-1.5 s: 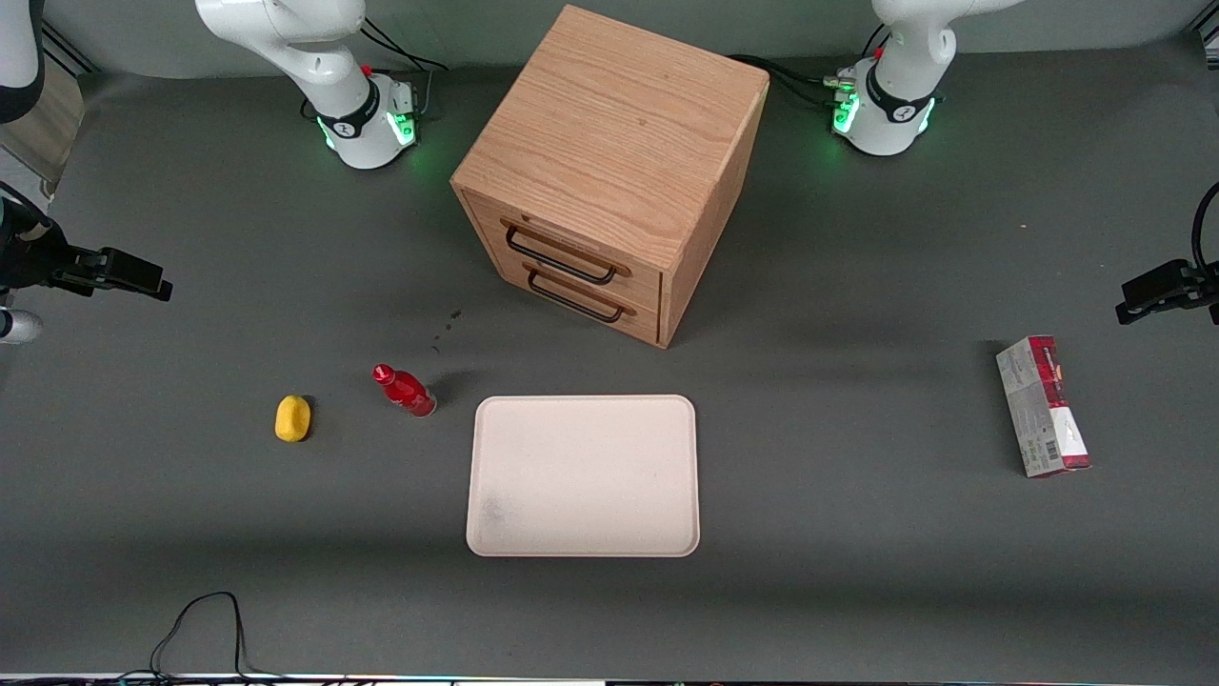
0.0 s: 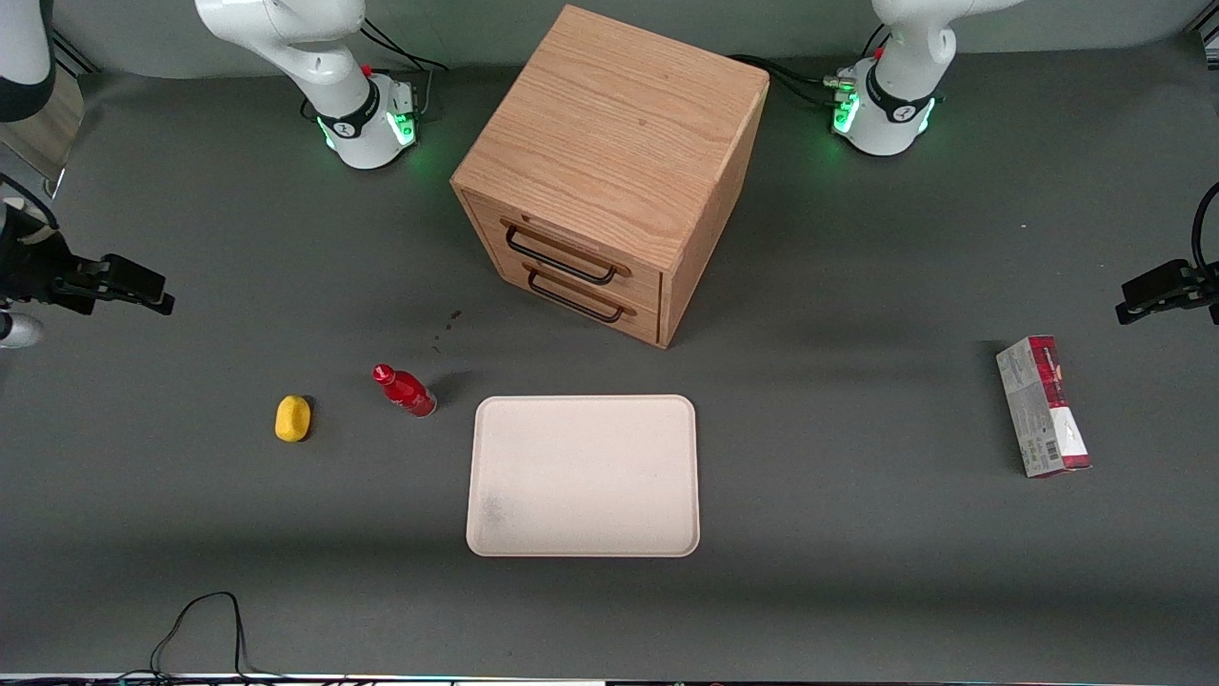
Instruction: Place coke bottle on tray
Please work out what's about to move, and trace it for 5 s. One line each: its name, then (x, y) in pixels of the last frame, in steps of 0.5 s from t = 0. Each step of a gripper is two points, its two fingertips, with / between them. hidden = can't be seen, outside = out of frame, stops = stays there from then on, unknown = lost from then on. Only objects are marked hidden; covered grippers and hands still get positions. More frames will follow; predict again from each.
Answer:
gripper: (98, 308)/(171, 308) (232, 315)/(302, 314) (275, 323)/(340, 323) (318, 345)/(377, 345) (351, 377)/(407, 376) (360, 380)/(414, 379) (362, 379)/(415, 378) (381, 382)/(400, 382) (372, 376)/(390, 376) (306, 334)/(329, 333) (256, 299)/(282, 298)

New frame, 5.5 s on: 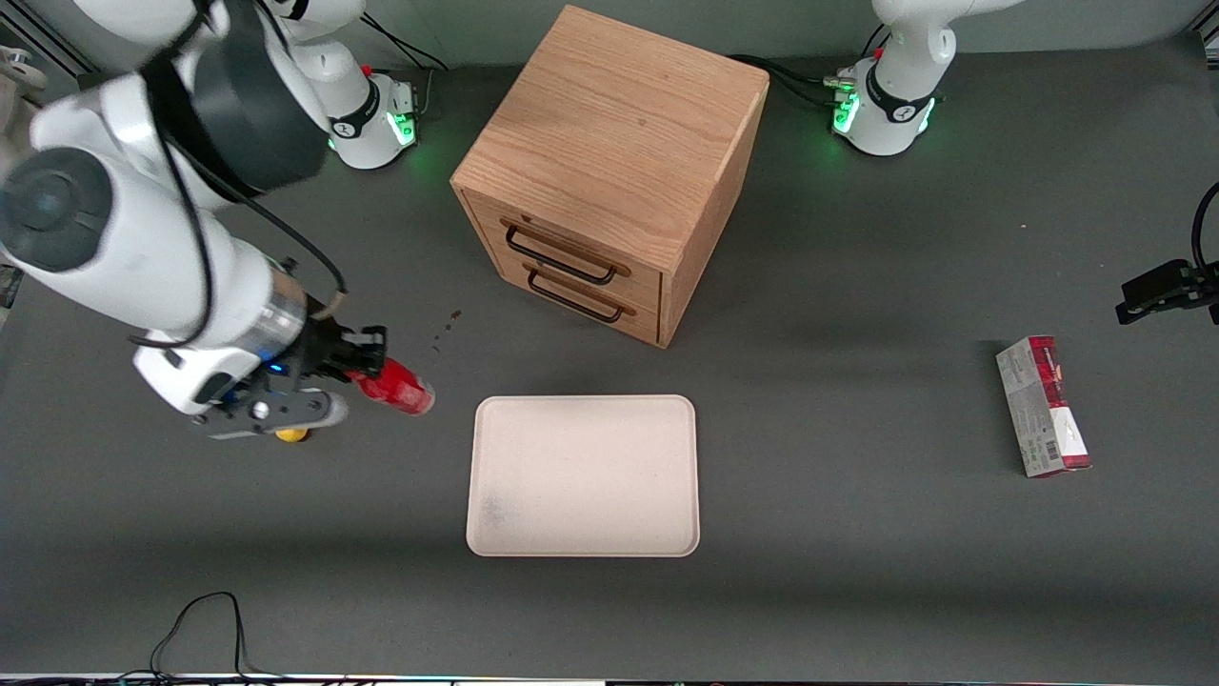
red coke bottle: (388, 383) (433, 432) (467, 469) (483, 485) stops
gripper: (352, 374)/(377, 371) (403, 425)/(426, 422) (446, 470)/(467, 467) (461, 488)/(481, 485) (454, 491)/(489, 487) (398, 446)/(464, 440) (300, 351)/(373, 352) (177, 294)/(251, 298) (131, 275)/(202, 281) (107, 277)/(178, 285) (108, 278)/(179, 284)

